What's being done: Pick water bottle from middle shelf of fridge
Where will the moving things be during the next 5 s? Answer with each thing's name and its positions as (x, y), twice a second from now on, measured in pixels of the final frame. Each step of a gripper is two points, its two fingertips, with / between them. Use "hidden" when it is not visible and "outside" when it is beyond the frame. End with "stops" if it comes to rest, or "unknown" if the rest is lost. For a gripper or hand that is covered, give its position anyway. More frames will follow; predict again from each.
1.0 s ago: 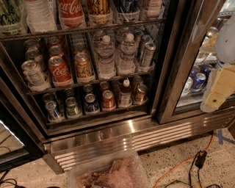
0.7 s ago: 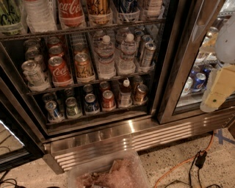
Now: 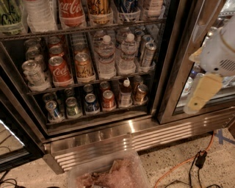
clear water bottle: (127, 55) (127, 55) (127, 55) (127, 55) (127, 55) (127, 55) (127, 55) (126, 55) (123, 54) (121, 53) (120, 53)
yellow-fingered robot gripper: (188, 111)/(190, 58) (171, 113)/(177, 65) (165, 109)/(173, 64) (149, 99)/(166, 62) (133, 91)/(156, 62) (130, 86)/(153, 58) (125, 85)/(148, 60) (114, 80)/(136, 58) (110, 71)/(131, 55) (111, 68)/(130, 55) (113, 65)/(129, 55)

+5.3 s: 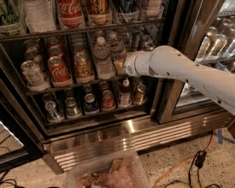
clear water bottle: (119, 53) (117, 51) (116, 50) (115, 49) (114, 49) (116, 52) (122, 57) (118, 53) (111, 52) (110, 113) (108, 178)
clear water bottle: (104, 59) (103, 60) (103, 61) (103, 61) (103, 63) (101, 64) (101, 64) (101, 64) (99, 64) (101, 62) (104, 59)
clear water bottle: (124, 41) (124, 41) (124, 41) (124, 41) (124, 41) (124, 41) (124, 41) (126, 44) (129, 51) (130, 57) (130, 57)
yellow-fingered robot gripper: (113, 64)/(128, 55) (113, 61)/(126, 53) (113, 60)/(125, 52) (112, 59)/(124, 51) (112, 60)/(124, 50) (113, 63)/(126, 53) (117, 66)/(130, 56) (115, 66)/(127, 56) (110, 65)/(122, 54) (109, 61)/(116, 53) (112, 57)/(114, 54)

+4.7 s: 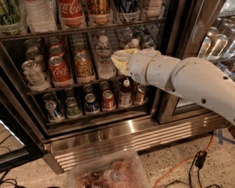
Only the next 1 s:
clear water bottle: (114, 176) (110, 179) (117, 181)

